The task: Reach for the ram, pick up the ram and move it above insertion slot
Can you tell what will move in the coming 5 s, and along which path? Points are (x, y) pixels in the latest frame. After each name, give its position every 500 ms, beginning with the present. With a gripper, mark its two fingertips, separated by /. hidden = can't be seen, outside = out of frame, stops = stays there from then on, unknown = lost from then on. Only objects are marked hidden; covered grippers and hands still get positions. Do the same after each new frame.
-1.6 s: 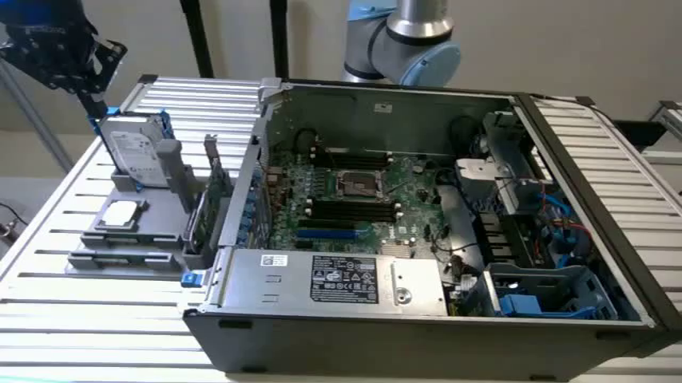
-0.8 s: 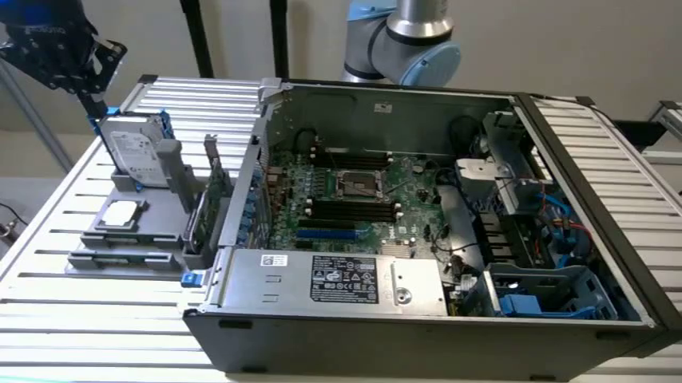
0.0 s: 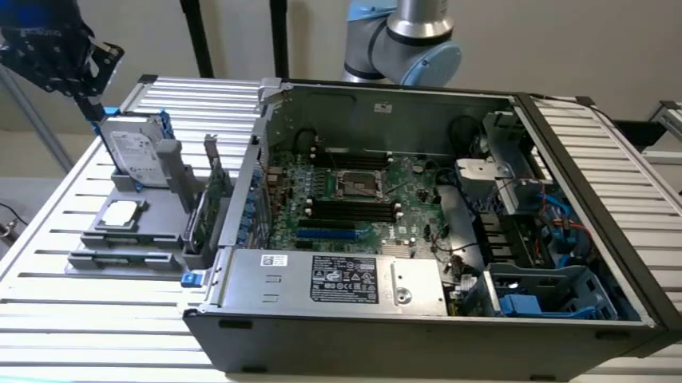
gripper: (99, 117)/(99, 117) (91, 127)/(90, 127) (83, 138)/(82, 138) (75, 150)/(74, 150) (71, 159)/(70, 159) (74, 168)/(74, 168) (80, 175)/(80, 175) stops

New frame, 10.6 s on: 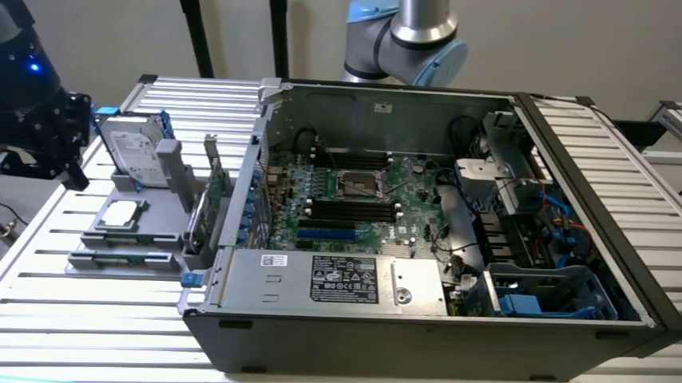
gripper: (80, 188)/(79, 188) (81, 189)/(80, 189) (84, 186)/(80, 191) (91, 183)/(78, 200) (94, 188)/(82, 205) (97, 193)/(86, 210) (100, 198)/(89, 215) (104, 202)/(93, 219) (107, 206)/(97, 223) (110, 210)/(100, 227) (113, 215)/(104, 231)

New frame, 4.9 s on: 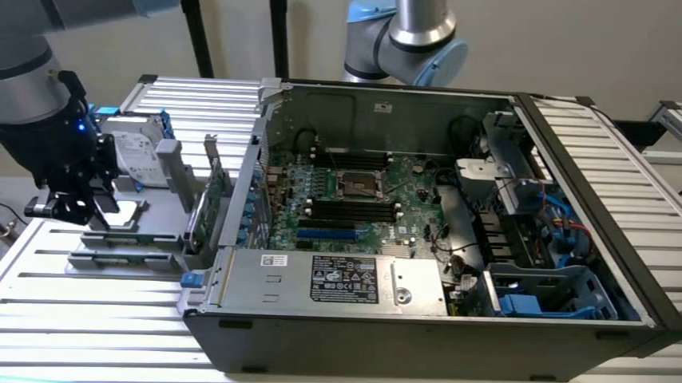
gripper: (112, 214)/(103, 230) (115, 218)/(106, 234) (118, 223)/(109, 240) (120, 231)/(111, 247) (124, 236)/(115, 253) (127, 241)/(118, 258) (129, 245)/(121, 262) (131, 249)/(123, 265) stops

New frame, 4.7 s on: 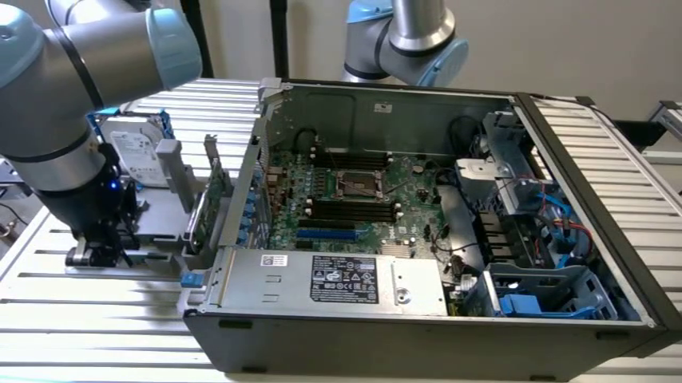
green RAM stick: (123, 259) (123, 259) (123, 259) (123, 259) (123, 259) (123, 259) (121, 257) (117, 253) (111, 244) (106, 235) (104, 225)
gripper: (133, 251)/(126, 268) (133, 252)/(126, 269) (131, 257)/(128, 264) (131, 258)/(129, 263) (130, 260)/(129, 262) (130, 259)/(129, 262) (129, 258)/(128, 260) (126, 254)/(125, 256) (120, 246)/(119, 248) (115, 237)/(113, 239) (113, 226)/(112, 228)

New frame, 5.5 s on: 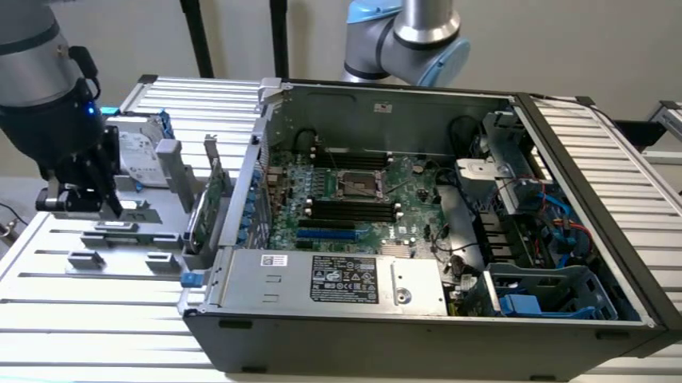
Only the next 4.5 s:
green RAM stick: (107, 214) (111, 201) (118, 188) (132, 177) (146, 166) (160, 155) (177, 147) (199, 146) (221, 146) (243, 144)
gripper: (115, 215)/(114, 217) (121, 202)/(120, 205) (129, 189)/(128, 191) (138, 174)/(137, 177) (153, 161)/(152, 164) (173, 153)/(172, 156) (194, 147)/(193, 150) (216, 146)/(215, 148) (238, 146)/(237, 148) (260, 145)/(259, 148)

